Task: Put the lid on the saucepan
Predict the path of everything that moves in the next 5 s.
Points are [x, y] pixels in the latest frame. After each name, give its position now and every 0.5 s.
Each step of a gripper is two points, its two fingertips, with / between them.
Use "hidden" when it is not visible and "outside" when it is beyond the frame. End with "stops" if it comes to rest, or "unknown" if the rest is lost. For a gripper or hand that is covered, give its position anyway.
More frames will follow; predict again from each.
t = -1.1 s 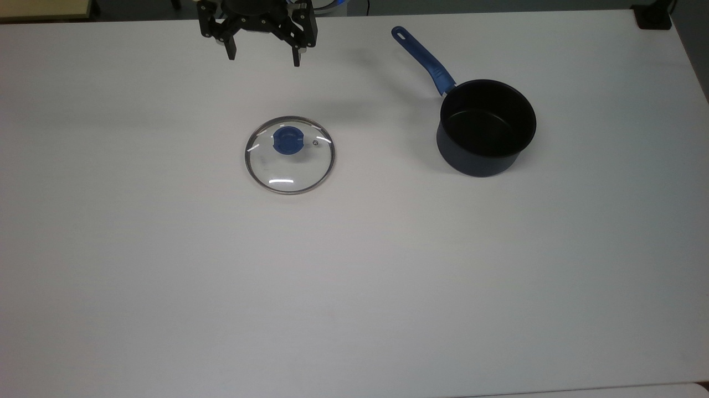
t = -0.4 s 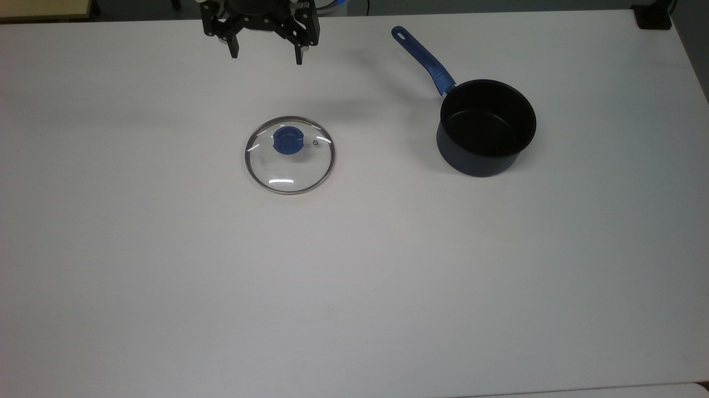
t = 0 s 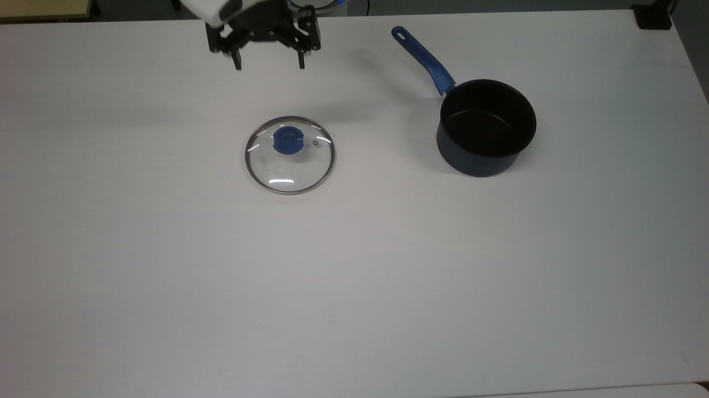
glass lid with blue knob: [290, 155] [290, 155] [290, 155] [290, 155] [294, 151] [361, 137] [433, 124] [482, 115] [484, 118] [489, 114] [487, 112]
robot gripper: [238, 70]/[302, 69] [248, 109]/[307, 106] [258, 133]/[312, 129] [268, 145]/[310, 143] [276, 143]/[311, 140] [342, 127]/[379, 122] [417, 114]/[453, 106] [469, 106]/[502, 96] [473, 108]/[507, 99] [478, 104]/[513, 96] [460, 103]/[514, 99]

